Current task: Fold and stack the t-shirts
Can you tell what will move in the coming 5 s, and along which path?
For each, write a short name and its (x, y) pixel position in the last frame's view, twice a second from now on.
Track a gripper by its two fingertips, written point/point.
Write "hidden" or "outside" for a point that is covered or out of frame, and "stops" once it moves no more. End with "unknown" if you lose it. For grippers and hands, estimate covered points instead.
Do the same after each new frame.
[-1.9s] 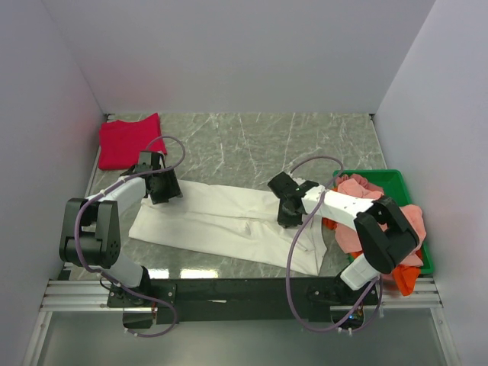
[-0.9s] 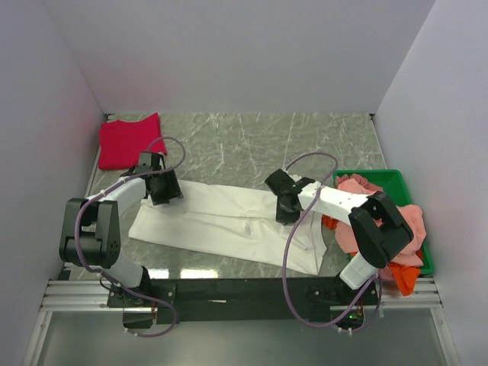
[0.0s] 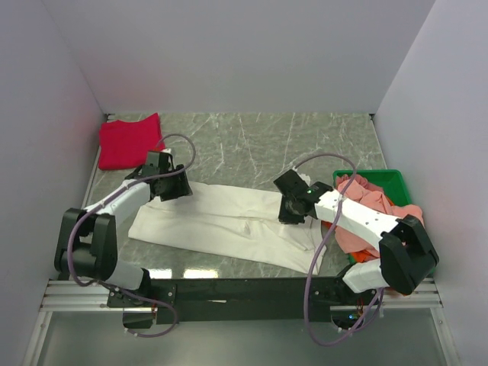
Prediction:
white Coca-Cola t-shirt: (233, 223) (233, 222) (233, 221) (233, 221) (233, 221) (233, 221) (233, 222) (232, 222) (229, 220) (233, 207) (236, 195)
robot's left gripper: (177, 196)/(191, 193) (180, 199)/(193, 195) (179, 201)/(193, 197) (179, 201)/(193, 197) (179, 202)/(193, 198) (178, 205)/(192, 201) (178, 205)/(192, 201) (176, 205)/(190, 201) (173, 199)/(186, 194) (160, 200)/(173, 193) (157, 197)/(170, 191)
robot's right gripper: (283, 221)/(284, 221) (279, 220)/(287, 222) (282, 218)/(284, 218) (284, 215)/(285, 215) (274, 223)/(274, 223) (259, 235)/(259, 235) (251, 244)/(254, 244) (253, 232)/(265, 233) (277, 232)/(289, 235) (281, 212)/(292, 215) (285, 175)/(296, 177)

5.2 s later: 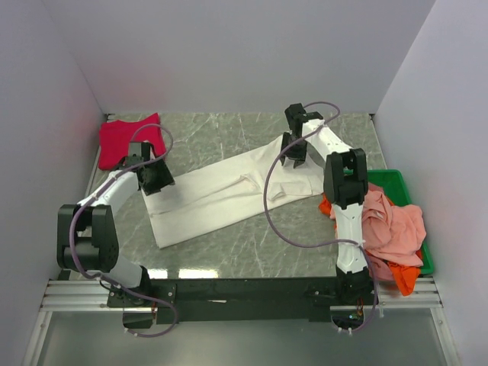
white Coca-Cola t-shirt: (236, 191) (237, 193) (237, 197) (241, 202) (250, 204) (257, 206) stops
robot's left gripper: (161, 190)/(174, 183) (170, 202)/(181, 194) (173, 218)/(185, 209) (189, 234)/(201, 225) (214, 247)/(227, 240) (245, 261)/(259, 257) (236, 244)/(251, 239) (212, 262)/(227, 256) (210, 264)/(226, 259) (206, 271)/(220, 266) (206, 274)/(218, 270)
robot's right gripper: (283, 165)/(293, 167) (279, 174)/(289, 175) (277, 196)/(286, 198) (283, 190)/(293, 191) (283, 175)/(292, 175) (282, 168)/(292, 168) (279, 160)/(291, 161) (281, 222)/(295, 222) (288, 272)/(301, 273) (286, 285)/(298, 287) (283, 286)/(288, 287)

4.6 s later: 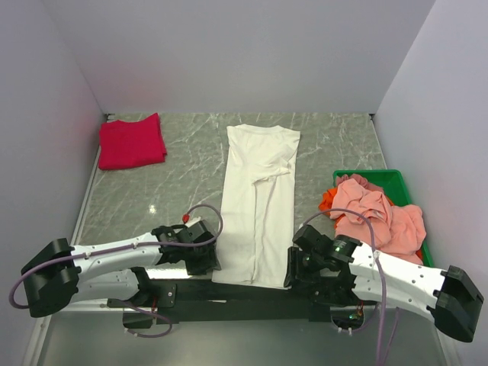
white Coca-Cola t-shirt: (258, 206) (258, 206) (258, 206) (258, 206) (259, 204) (259, 194) (260, 183) (260, 177) stops
robot's left gripper: (205, 272)/(219, 267) (206, 275)/(218, 271) (210, 278)/(217, 276) (213, 278)/(215, 277) (217, 274)/(217, 274) (226, 244)/(226, 244) (224, 210)/(224, 210) (227, 180)/(227, 180) (229, 176)/(229, 176) (212, 174)/(224, 167) (208, 191)/(220, 185)
robot's right gripper: (284, 285)/(296, 287) (284, 287)/(287, 287) (286, 287)/(286, 287) (286, 287)/(286, 287) (288, 279)/(288, 279) (287, 258)/(287, 258) (285, 219)/(285, 219) (288, 189)/(288, 189) (289, 184)/(289, 184) (286, 175)/(297, 178) (284, 198)/(295, 201)

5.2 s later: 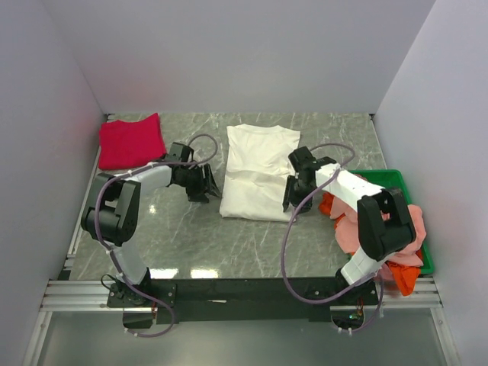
white Coca-Cola t-shirt: (260, 173) (260, 173) (260, 174) (260, 174) (260, 174) (260, 174) (261, 176) (262, 182) (262, 190) stops
robot's left gripper: (209, 201)/(221, 196) (212, 206)/(223, 202) (214, 210)/(226, 206) (214, 213)/(225, 210) (221, 217)/(229, 214) (227, 217)/(227, 217) (225, 207)/(225, 207) (227, 218)/(227, 218) (228, 221)/(228, 221) (230, 199)/(230, 199) (225, 178)/(225, 178)
robot's right gripper: (284, 210)/(295, 213) (285, 216)/(295, 219) (287, 223)/(292, 224) (288, 223)/(289, 223) (288, 223)/(289, 223) (289, 223)/(289, 223) (295, 216)/(295, 216) (304, 222)/(304, 222) (311, 219)/(311, 219) (309, 191)/(309, 191) (300, 166)/(300, 166)

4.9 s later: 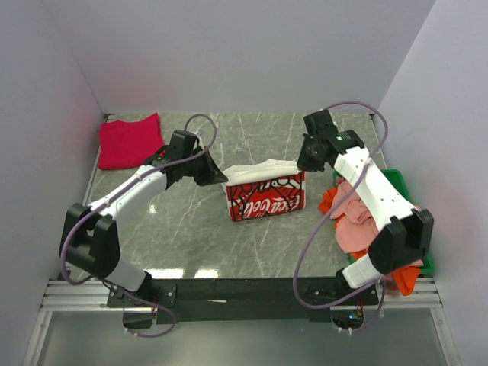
robot's left gripper: (226, 180)/(226, 180) (223, 173)/(223, 173) (220, 177)/(226, 173) (211, 180)/(223, 170) (217, 201)/(228, 191) (223, 197)/(231, 188) (220, 193)/(229, 184) (224, 187)/(234, 178) (224, 187)/(234, 177) (230, 186)/(240, 177) (243, 195)/(251, 189)
robot's right gripper: (302, 168)/(302, 168) (293, 159)/(293, 159) (288, 159)/(297, 161) (292, 157)/(304, 160) (267, 195)/(278, 196) (267, 204)/(277, 206) stops

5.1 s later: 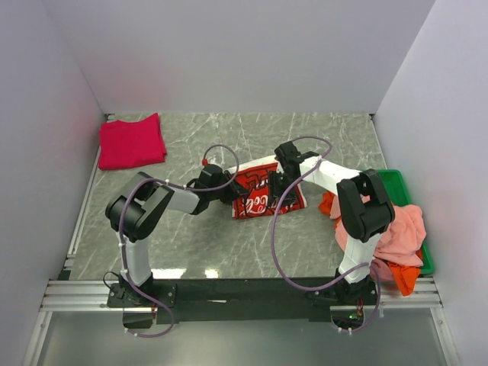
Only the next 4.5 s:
white Coca-Cola t-shirt: (265, 186) (259, 183) (225, 175) (201, 158) (183, 147) (163, 140) (154, 131) (142, 129) (136, 143) (136, 143)
robot's left gripper: (246, 195)/(248, 193) (238, 187)/(238, 187) (203, 170)/(204, 170) (182, 149)/(182, 149) (165, 133)/(165, 133) (147, 126)/(148, 126) (140, 118)/(140, 118) (127, 115)/(128, 115) (96, 117)/(118, 115) (126, 141)/(147, 133)
robot's right gripper: (268, 205)/(279, 206) (270, 204)/(281, 205) (272, 200)/(284, 201) (274, 198)/(285, 199) (275, 198)/(286, 199) (275, 199)/(286, 199) (274, 200)/(285, 200) (273, 201)/(284, 202) (271, 200)/(283, 201) (274, 190)/(287, 191)

